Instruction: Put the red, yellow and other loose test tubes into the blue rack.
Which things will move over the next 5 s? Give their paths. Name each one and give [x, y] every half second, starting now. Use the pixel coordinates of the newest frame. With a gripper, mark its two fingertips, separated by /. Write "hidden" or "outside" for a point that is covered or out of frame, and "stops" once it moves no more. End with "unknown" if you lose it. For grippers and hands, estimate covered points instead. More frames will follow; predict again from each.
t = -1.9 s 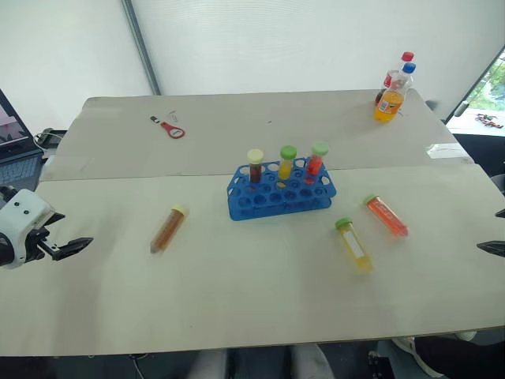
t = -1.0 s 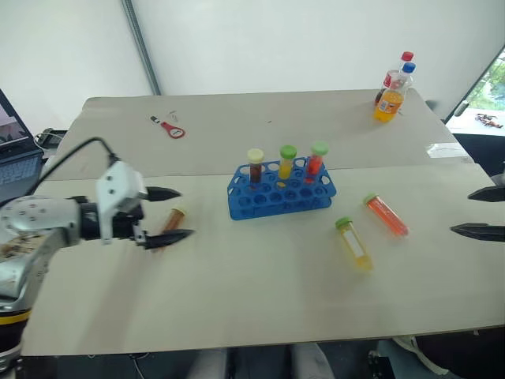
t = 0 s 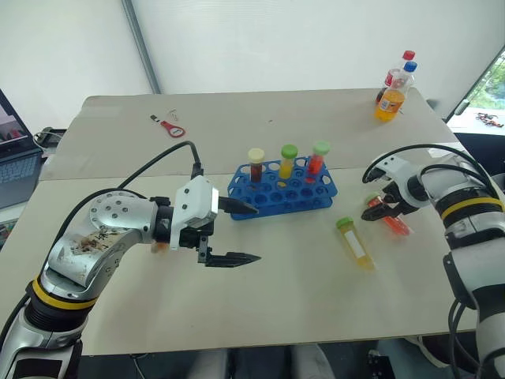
red test tube with green cap: [388, 216] [384, 216] [339, 159] [327, 163] [321, 166] [317, 167] [318, 172] [319, 179] [321, 182] [324, 183] [327, 183]
left gripper: [259, 211]/[262, 257] [258, 212]/[261, 258] [242, 199]/[252, 241] [249, 192]/[261, 234] [250, 191]/[262, 232] [251, 189]/[263, 230] [252, 193]/[263, 234] [254, 200]/[263, 244] [259, 214]/[262, 258] [261, 220]/[262, 267] [263, 227]/[262, 276]
right gripper: [382, 199]/[361, 217] [376, 205]/[365, 214] [336, 145]/[323, 156] [330, 148]/[314, 156] [327, 152]/[309, 159] [324, 154]/[306, 159] [336, 172]/[318, 175] [354, 196]/[333, 198] [359, 206]/[341, 218] [357, 221]/[342, 232] [355, 236]/[344, 245]

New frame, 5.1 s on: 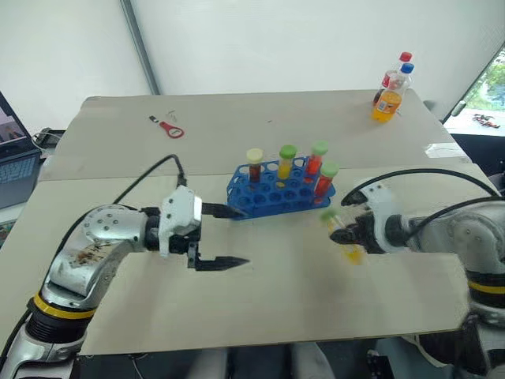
yellow test tube with green cap: [342, 237] [309, 188] [293, 167] [287, 171] [286, 182] [286, 186] [287, 186] [289, 187] [293, 187] stops
brown test tube with cream cap: hidden [168, 229] [165, 230] [163, 231] [163, 231] [163, 231] [164, 231] [165, 230] [172, 223] [202, 196] [258, 166]
left gripper: [247, 215]/[250, 261] [232, 201]/[241, 241] [229, 194]/[241, 232] [230, 192]/[243, 229] [220, 188]/[235, 223] [181, 193]/[198, 221] [173, 209]/[186, 225] [168, 220]/[179, 228] [171, 216]/[182, 224] [202, 190]/[213, 197] [258, 160]/[270, 167]
right gripper: [342, 229]/[329, 237] [315, 183]/[298, 187] [302, 162]/[283, 162] [296, 166]/[277, 166] [298, 179]/[275, 183] [302, 201]/[276, 220] [276, 213]/[260, 241] [264, 221]/[255, 255] [277, 223]/[265, 257] [294, 227]/[281, 260] [318, 218]/[301, 249]

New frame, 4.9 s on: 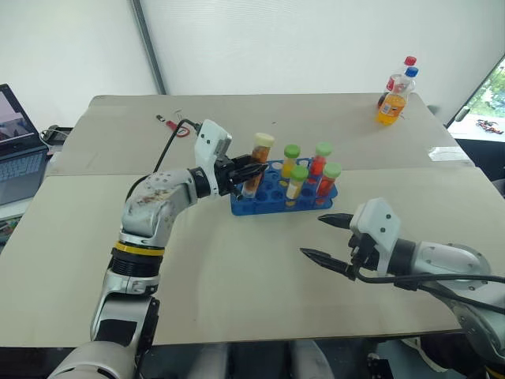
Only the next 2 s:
brown test tube with cream cap: [256, 165] [264, 170] [273, 173] stops
left gripper: [257, 159]/[268, 166] [263, 163]/[275, 170] [271, 167]/[283, 174] [272, 167]/[285, 174] [269, 171]/[282, 177]
right gripper: [317, 218]/[300, 249] [323, 220]/[304, 249] [325, 228]/[305, 256] stops

